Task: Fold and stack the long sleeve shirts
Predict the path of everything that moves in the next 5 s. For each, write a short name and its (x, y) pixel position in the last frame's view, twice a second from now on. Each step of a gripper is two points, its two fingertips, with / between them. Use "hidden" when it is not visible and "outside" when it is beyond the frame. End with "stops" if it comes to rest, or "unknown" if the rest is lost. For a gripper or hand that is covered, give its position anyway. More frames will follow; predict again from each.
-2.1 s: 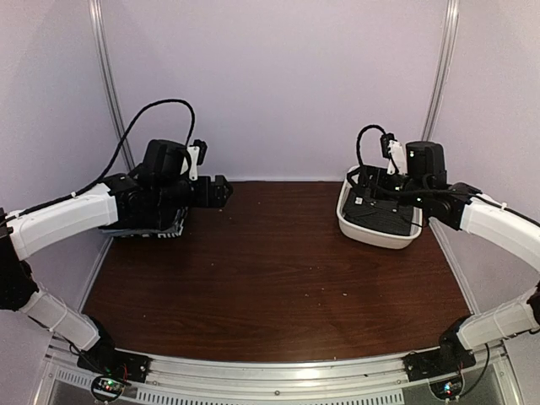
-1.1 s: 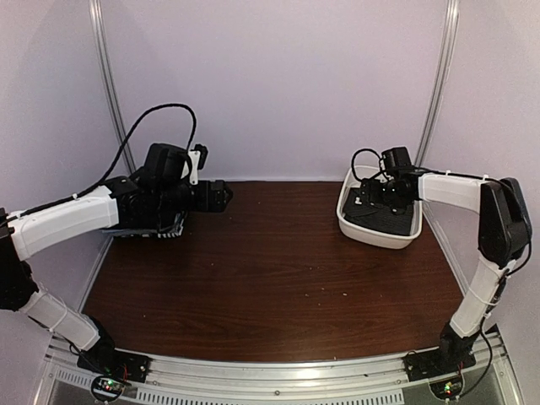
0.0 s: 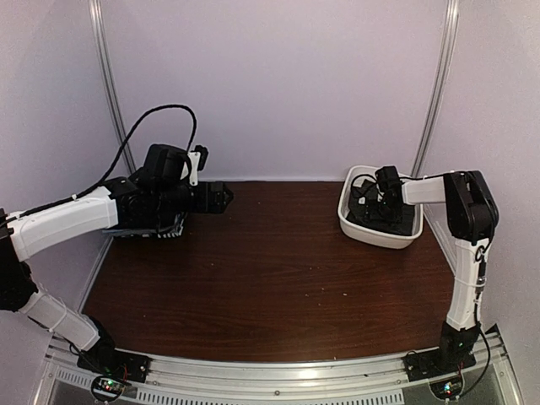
dark pinstriped shirt: (381, 209) (392, 209) (384, 182) (357, 166) (284, 203) (267, 283) (267, 283) (268, 283) (268, 283) (267, 277) (265, 258)
white plastic bin: (381, 208) (391, 208) stops
robot's left gripper: (201, 195)/(231, 196) (201, 195)/(232, 196) (201, 195)/(232, 196) (201, 195)/(232, 196) (194, 186)/(225, 186) (195, 189)/(226, 189) (201, 205)/(232, 206) (203, 245)/(231, 243) (220, 257)/(242, 252) (237, 252)/(241, 250) (227, 226)/(227, 225)
robot's right gripper: (370, 216)/(391, 218) (394, 214)/(395, 215) (399, 186)/(400, 186) (372, 133)/(373, 133) (292, 174)/(293, 174) (294, 200)/(306, 205) (273, 241)/(291, 232) (266, 263)/(279, 252) (276, 252)/(277, 252) (283, 240)/(283, 240) (306, 211)/(306, 211)

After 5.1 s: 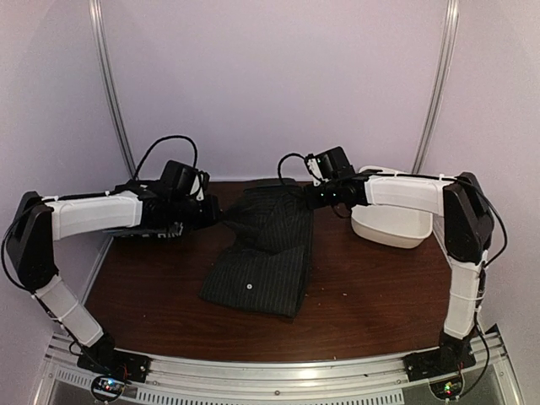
dark pinstriped shirt: (264, 252) (266, 252) (266, 256) (266, 256) (266, 256) (266, 257) (266, 259) (266, 269) (264, 281) (262, 290) (262, 291)
robot's left gripper: (222, 216)/(222, 216) (210, 209)/(225, 205) (211, 250)/(226, 246) (217, 258)/(232, 255) (227, 255)/(232, 253) (233, 254)/(233, 254) (242, 252)/(242, 252) (235, 302)/(235, 302) (207, 348)/(213, 349) (203, 329)/(217, 330) (232, 333)/(246, 335)
robot's right gripper: (310, 196)/(310, 196) (297, 188)/(309, 185) (297, 232)/(314, 230) (293, 243)/(308, 244) (292, 245)/(304, 247) (295, 250)/(307, 251) (296, 253)/(297, 253) (286, 299)/(286, 299) (288, 362)/(295, 358) (287, 345)/(306, 337) (282, 348)/(297, 342)

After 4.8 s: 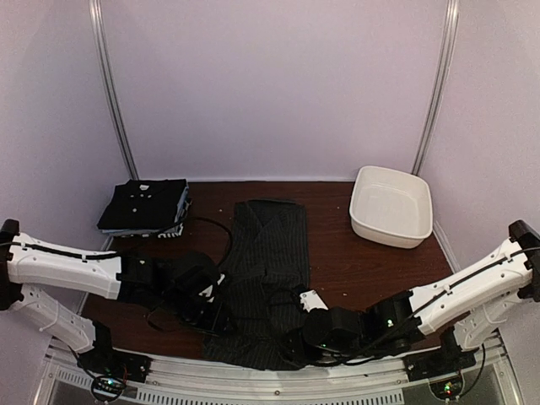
dark pinstriped shirt: (262, 290) (262, 292) (262, 307) (261, 308) (261, 311) (260, 312) (260, 312) (260, 312) (260, 312) (259, 311) (257, 309)
robot's left gripper: (222, 328)/(237, 330) (243, 366)/(253, 371) (223, 367)/(234, 372) (222, 344)/(235, 345) (203, 387)/(214, 390) (213, 348)/(226, 348) (230, 289)/(248, 290) (251, 266)/(270, 270) (253, 272)/(266, 274) (248, 270)/(250, 270) (214, 243)/(216, 243)
robot's right gripper: (281, 343)/(297, 337) (280, 367)/(293, 360) (289, 371)/(305, 360) (277, 342)/(293, 335) (274, 381)/(289, 370) (273, 374)/(286, 364) (293, 282)/(312, 279) (302, 262)/(321, 257) (295, 266)/(314, 261) (288, 272)/(308, 267) (272, 276)/(292, 268)

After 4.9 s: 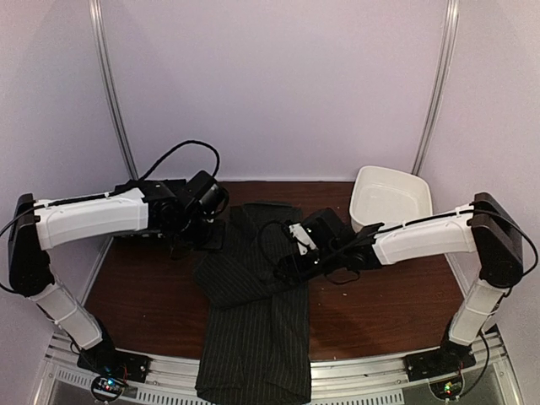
dark pinstriped shirt: (256, 309) (257, 310) (259, 311) (266, 301) (262, 288) (269, 280) (270, 278) (264, 280) (262, 281) (262, 292) (263, 295)
robot's left gripper: (215, 243)/(217, 243) (214, 257)/(216, 257) (219, 278)/(221, 279) (214, 275)/(215, 275) (185, 208)/(186, 208) (123, 135)/(124, 135) (114, 133)/(116, 132) (109, 129)/(110, 128) (110, 120)/(111, 119) (173, 175)/(174, 175) (224, 229)/(225, 228)
robot's right gripper: (274, 275)/(294, 268) (265, 284)/(282, 276) (279, 270)/(279, 270) (335, 201)/(335, 201) (388, 169)/(389, 169) (423, 138)/(423, 138) (429, 130)/(430, 130) (424, 128)/(425, 128) (422, 128)/(423, 129) (365, 149)/(368, 150) (311, 221)/(314, 221)

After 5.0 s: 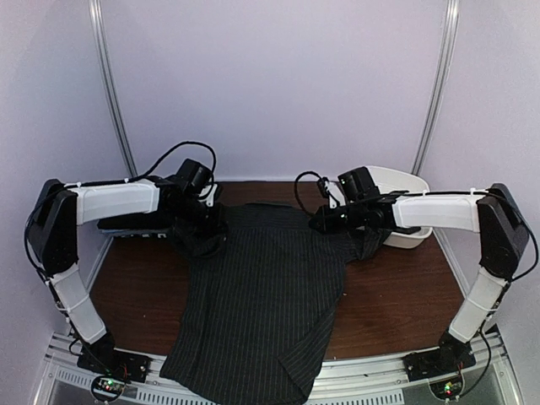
dark pinstriped shirt: (263, 295) (263, 291) (265, 284) (269, 274) (270, 276) (260, 281) (258, 281) stops
robot's left gripper: (226, 230)/(227, 230) (223, 242)/(224, 242) (226, 226)/(227, 225) (219, 218)/(220, 218) (220, 253)/(221, 253) (193, 261)/(194, 261) (145, 263)/(149, 262) (137, 259)/(155, 255) (173, 252)/(192, 249) (223, 273)/(241, 273) (265, 310)/(280, 313)
robot's right gripper: (310, 224)/(313, 224) (309, 238)/(311, 238) (318, 216)/(319, 216) (310, 214)/(318, 213) (291, 277)/(302, 273) (277, 324)/(294, 313) (265, 340)/(284, 327) (278, 339)/(289, 332) (315, 340)/(319, 338) (325, 341)/(345, 337) (318, 308)/(340, 306)

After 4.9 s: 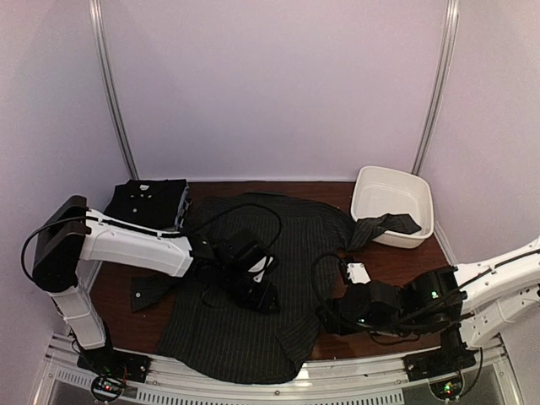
robot's left gripper: (263, 307)/(279, 310) (273, 331)/(283, 334) (279, 334)/(283, 335) (323, 339)/(324, 339) (326, 348)/(343, 358) (315, 304)/(332, 309) (331, 342)/(342, 348) (337, 314)/(349, 319) (304, 261)/(317, 264) (295, 256)/(308, 258) (293, 258)/(306, 260)
robot's right gripper: (317, 312)/(339, 309) (339, 286)/(358, 287) (343, 286)/(362, 286) (349, 276)/(368, 278) (368, 245)/(389, 250) (376, 225)/(395, 232) (374, 221)/(393, 228) (384, 209)/(403, 217) (388, 206)/(408, 215) (385, 214)/(399, 220) (401, 220)/(401, 220)

